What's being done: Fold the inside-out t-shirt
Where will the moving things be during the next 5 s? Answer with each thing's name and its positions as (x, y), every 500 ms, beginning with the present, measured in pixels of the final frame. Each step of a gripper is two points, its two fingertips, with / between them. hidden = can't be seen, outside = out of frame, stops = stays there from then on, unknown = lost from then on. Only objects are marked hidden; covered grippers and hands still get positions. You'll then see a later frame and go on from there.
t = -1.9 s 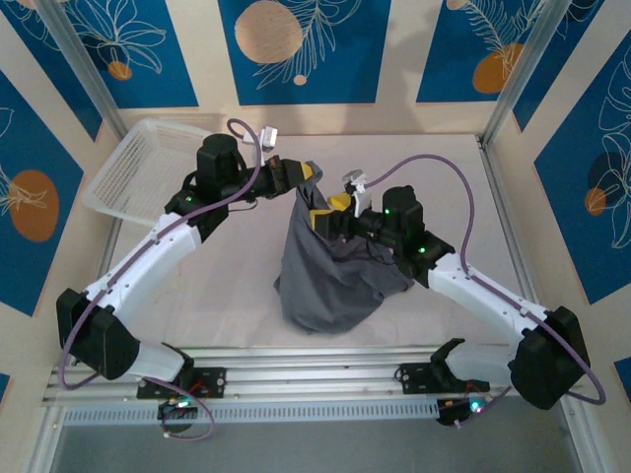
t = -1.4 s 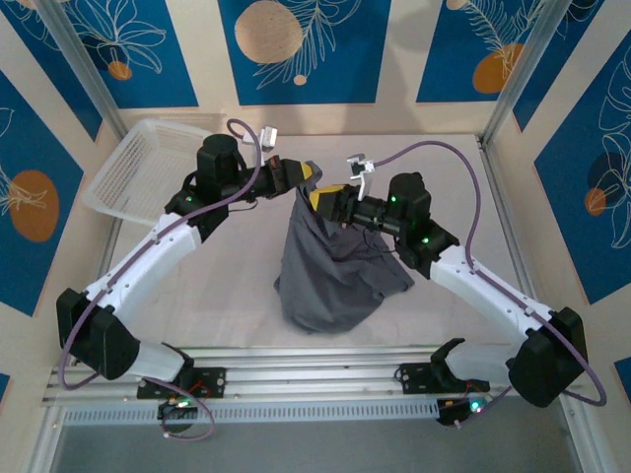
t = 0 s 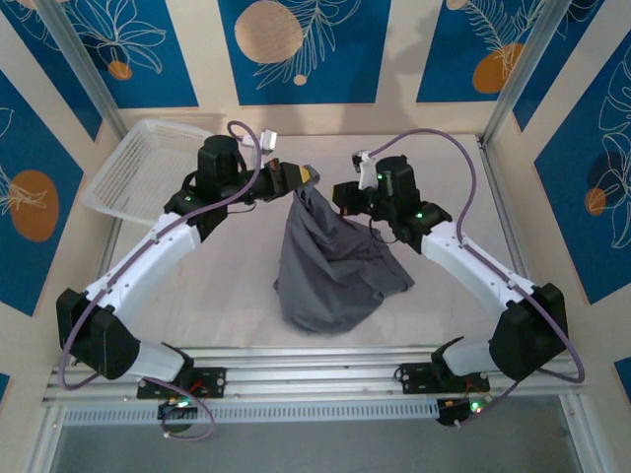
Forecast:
robot's left gripper: (307, 174)/(307, 174) (298, 175)/(298, 175) (298, 175)/(298, 175) (286, 178)/(286, 178) (281, 183)/(290, 180) (294, 207)/(306, 213) (287, 191)/(302, 196) (305, 201)/(305, 201) (309, 205)/(309, 205) (301, 201)/(301, 201) (301, 201)/(301, 201)
robot's right gripper: (333, 189)/(334, 189) (302, 198)/(307, 197) (293, 192)/(299, 192) (302, 193)/(302, 193) (323, 199)/(323, 199) (325, 200)/(325, 200) (321, 202)/(321, 202) (344, 208)/(351, 207) (319, 207)/(343, 200) (301, 226)/(322, 213) (311, 211)/(322, 204)

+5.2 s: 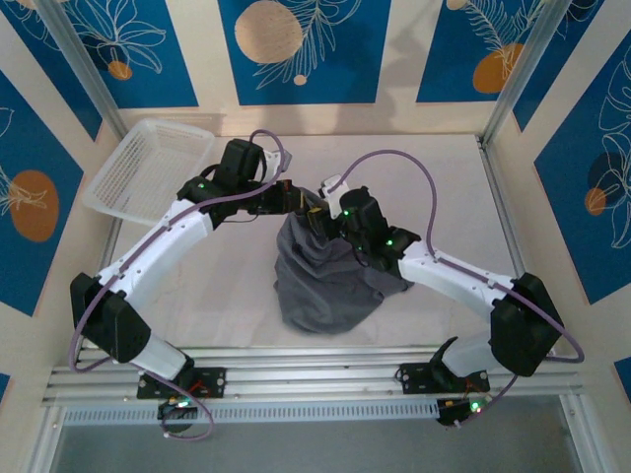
gray t-shirt: (331, 266) (331, 266) (331, 263) (332, 268) (334, 269) (334, 271) (334, 273) (331, 252) (297, 241) (295, 247) (303, 256)
robot's left gripper: (301, 201)/(301, 201) (300, 200)/(300, 200) (300, 200)/(300, 200) (299, 215)/(300, 214) (315, 185)/(317, 185) (320, 195)/(342, 198) (221, 254)/(248, 247) (202, 245)/(230, 238) (212, 234)/(240, 228) (250, 240)/(274, 238) (233, 241)/(259, 237)
robot's right gripper: (314, 210)/(330, 201) (314, 206)/(332, 199) (346, 216)/(346, 216) (323, 212)/(324, 211) (385, 207)/(392, 213) (376, 210)/(392, 213) (269, 270)/(296, 255) (300, 232)/(301, 232) (337, 194)/(338, 194) (331, 245)/(347, 244) (294, 271)/(313, 258)

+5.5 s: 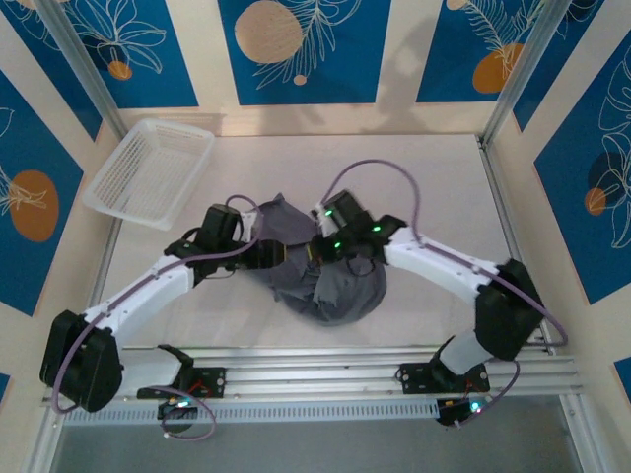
robot's left gripper: (262, 256)/(284, 254) (302, 279)/(319, 287) (286, 237)/(286, 237) (285, 234)/(285, 234) (287, 236)/(287, 236) (275, 233)/(284, 236) (267, 238)/(271, 238) (300, 240)/(310, 239) (289, 228)/(289, 228) stops
robot's right gripper: (312, 252)/(313, 252) (329, 228)/(330, 228) (374, 262)/(374, 262) (326, 252)/(344, 243) (300, 246)/(302, 244) (304, 237)/(305, 237) (310, 228)/(310, 228) (307, 228)/(308, 228) (334, 227)/(335, 227) (328, 237)/(339, 230) (298, 227)/(309, 218)

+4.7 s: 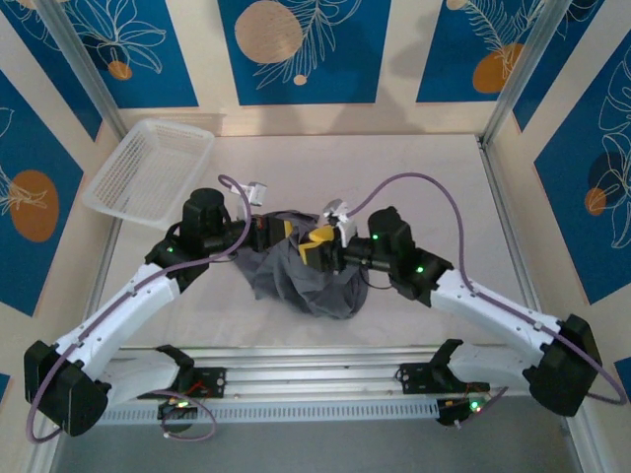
robot's left gripper: (291, 226)/(291, 226) (291, 226)/(291, 226) (291, 225)/(291, 225) (292, 225)/(292, 225) (292, 225)/(292, 225) (288, 217)/(288, 217) (268, 219)/(276, 220) (292, 240)/(307, 241) (284, 230)/(300, 231) (280, 226)/(280, 226) (300, 229)/(300, 229)
robot's right gripper: (302, 246)/(312, 235) (306, 224)/(316, 217) (295, 226)/(307, 219) (299, 239)/(309, 230) (297, 235)/(304, 230) (300, 232)/(300, 231) (315, 225)/(315, 225) (311, 230)/(311, 230) (311, 231)/(311, 231) (323, 235)/(323, 235) (329, 235)/(343, 233)

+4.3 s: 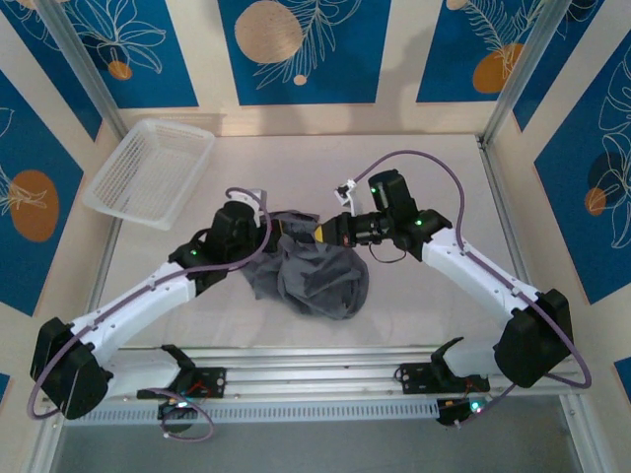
robot's left gripper: (277, 224)/(277, 224) (299, 228)/(299, 228) (299, 230)/(299, 230) (256, 222)/(256, 222) (237, 223)/(248, 216) (270, 253)/(279, 251) (279, 246)/(279, 246) (265, 234)/(267, 233) (247, 224)/(258, 220) (190, 240)/(202, 234) (192, 245)/(204, 239)
robot's right gripper: (317, 235)/(318, 235) (346, 233)/(354, 232) (322, 237)/(338, 235) (331, 233)/(348, 230) (294, 249)/(309, 240) (299, 250)/(313, 240) (304, 250)/(319, 241) (304, 250)/(319, 241) (284, 247)/(298, 235) (258, 247)/(271, 235) (267, 246)/(278, 233)

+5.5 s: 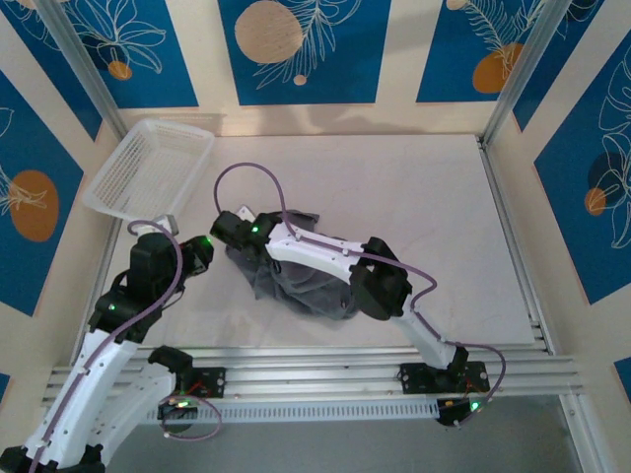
gray t-shirt: (300, 263) (300, 263) (300, 263) (312, 261) (318, 259) (322, 256) (319, 192) (317, 242) (316, 248) stops
robot's left gripper: (192, 247)/(205, 241) (194, 251)/(208, 244) (196, 250)/(210, 244) (222, 257)/(238, 253) (226, 236)/(242, 235) (229, 236)/(229, 236) (170, 143)/(170, 143) (200, 282)/(210, 272) (218, 256)/(229, 251) (224, 259)/(229, 257) (227, 246)/(236, 240)
robot's right gripper: (267, 240)/(275, 231) (274, 237)/(280, 230) (280, 234)/(281, 234) (364, 174)/(365, 174) (352, 192)/(352, 192) (371, 176)/(371, 176) (473, 92)/(474, 92) (439, 213)/(440, 213) (419, 231)/(420, 231) (412, 229)/(412, 230) (413, 232)/(413, 232)

